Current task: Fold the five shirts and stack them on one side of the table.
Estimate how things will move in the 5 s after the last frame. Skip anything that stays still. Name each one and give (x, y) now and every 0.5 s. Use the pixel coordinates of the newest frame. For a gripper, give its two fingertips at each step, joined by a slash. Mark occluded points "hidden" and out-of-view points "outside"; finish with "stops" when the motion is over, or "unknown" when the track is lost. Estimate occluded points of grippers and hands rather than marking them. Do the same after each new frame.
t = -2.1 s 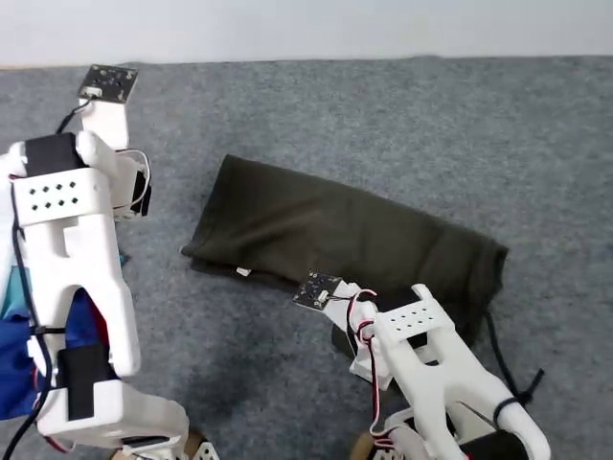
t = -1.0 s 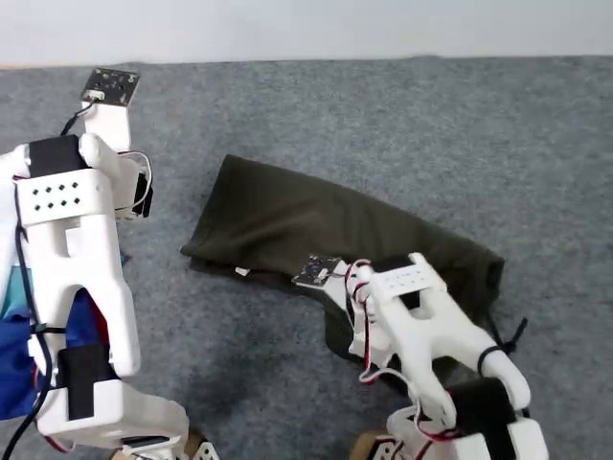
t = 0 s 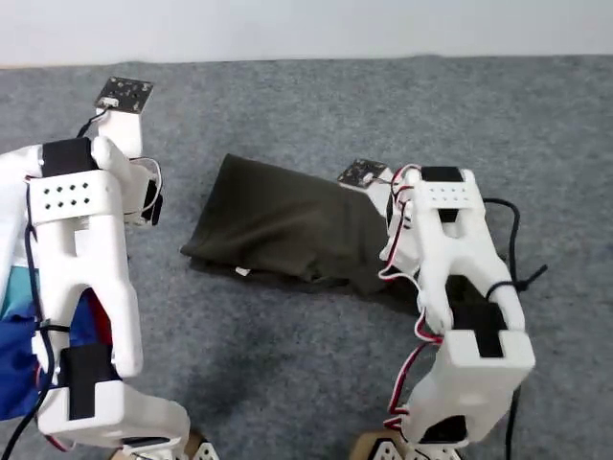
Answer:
left gripper: (134, 220)/(146, 220) (134, 220)/(146, 220) (134, 220)/(146, 220) (144, 219)/(155, 219) (151, 218)/(163, 218) stops
right gripper: (418, 272)/(425, 268) (414, 253)/(421, 249) (407, 255)/(431, 247) (397, 255)/(415, 248) (388, 253)/(401, 247) (389, 246)/(401, 240) (402, 254)/(413, 250) (379, 257)/(390, 252) (356, 259)/(366, 254) (343, 256)/(353, 252) (344, 246)/(356, 241)

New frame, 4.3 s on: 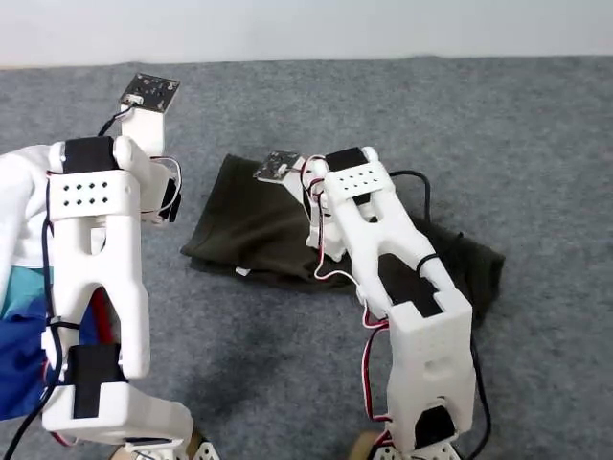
left gripper: (151, 219)/(163, 219) (151, 219)/(163, 219) (151, 219)/(163, 219) (151, 226)/(163, 226) (151, 230)/(163, 230) (151, 230)/(163, 230) (151, 230)/(163, 230) (151, 231)/(163, 231) (151, 231)/(163, 231) (170, 249)/(196, 256) (185, 260)/(209, 267)
right gripper: (343, 261)/(352, 256) (344, 250)/(355, 245) (344, 239)/(357, 234) (350, 235)/(364, 230) (420, 295)/(437, 293) (439, 339)/(456, 343) (450, 334)/(467, 338) (462, 329)/(478, 333) (473, 324)/(488, 329) (505, 355)/(519, 362) (522, 373)/(535, 381)

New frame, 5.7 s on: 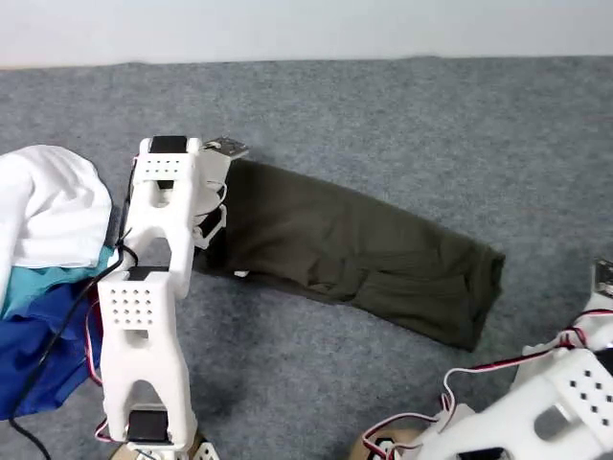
dark olive green shirt: (343, 249) (357, 253) (380, 263) (405, 271) (420, 278) (424, 282) stops
left gripper: (202, 266)/(210, 268) (221, 249)/(228, 251) (280, 247)/(287, 251) (362, 264)/(369, 270) (426, 301)/(431, 309) (419, 294)/(425, 303) (371, 249)/(381, 260) (324, 205)/(337, 216) (247, 187)/(264, 197) (192, 199)/(209, 205) (180, 217)/(197, 222)
right gripper: (534, 383)/(546, 393) (546, 396)/(557, 405) (566, 428)/(575, 438) outside outside outside outside (546, 416)/(557, 425) (494, 383)/(509, 389) (438, 332)/(456, 331) (414, 289)/(436, 285)

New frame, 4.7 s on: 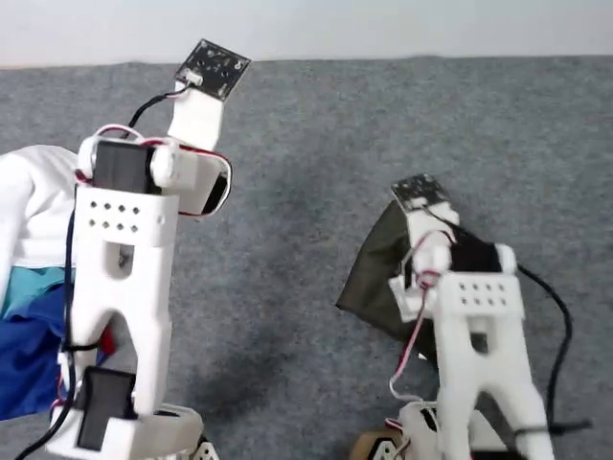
left gripper: (180, 207)/(197, 212) (179, 224)/(196, 229) (177, 228)/(194, 233) (178, 229)/(195, 234) (178, 229)/(195, 234) (178, 229)/(195, 234) (151, 227)/(168, 230) (146, 226)/(163, 229) stops
right gripper: (423, 312)/(443, 310) (408, 274)/(431, 268) (406, 276)/(423, 272) (411, 277)/(419, 274) (441, 268)/(449, 267) (471, 259)/(479, 260) (511, 267)/(518, 269) (525, 255)/(533, 258) (505, 231)/(518, 234) (460, 206)/(478, 208) (423, 203)/(436, 202)

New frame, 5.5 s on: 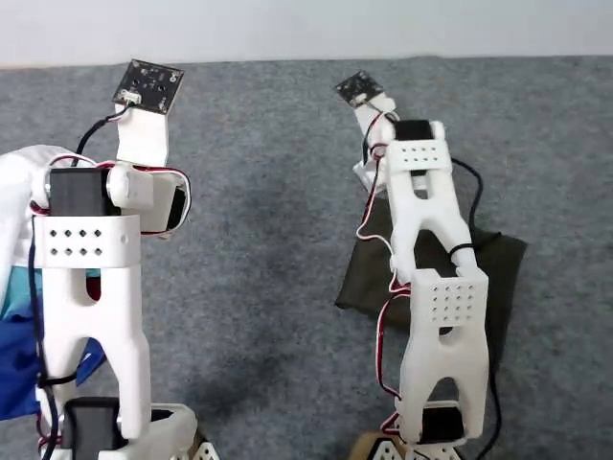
left gripper: (146, 227)/(163, 230) (146, 227)/(163, 230) (136, 232)/(153, 234) (112, 264)/(129, 264) (88, 297)/(105, 294) (80, 303)/(98, 299) stops
right gripper: (386, 199)/(395, 196) (389, 190)/(410, 188) (458, 218)/(475, 220) (456, 267)/(469, 269) (454, 316)/(463, 318) (465, 320)/(480, 324) (459, 349)/(477, 353) (456, 371)/(475, 376) (460, 377)/(474, 382) (464, 374)/(472, 377) (462, 376)/(470, 379)

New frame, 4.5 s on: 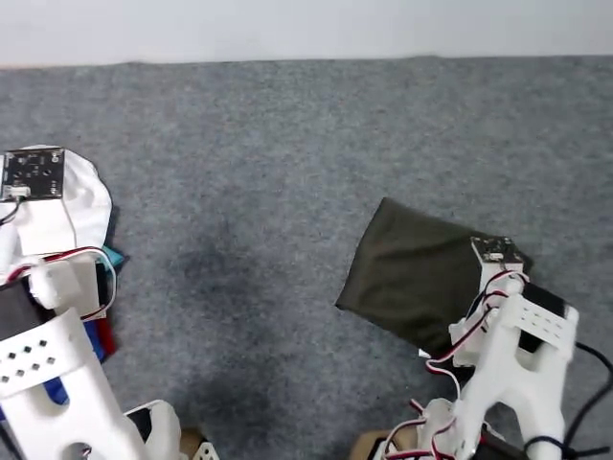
right gripper: (464, 374)/(472, 377) (462, 376)/(470, 379) (464, 367)/(473, 370) (466, 361)/(475, 364) (464, 364)/(475, 367) (457, 371)/(468, 374) (451, 374)/(462, 376) (452, 368)/(462, 370) (468, 351)/(477, 354) (488, 335)/(497, 339) (486, 338)/(496, 342)

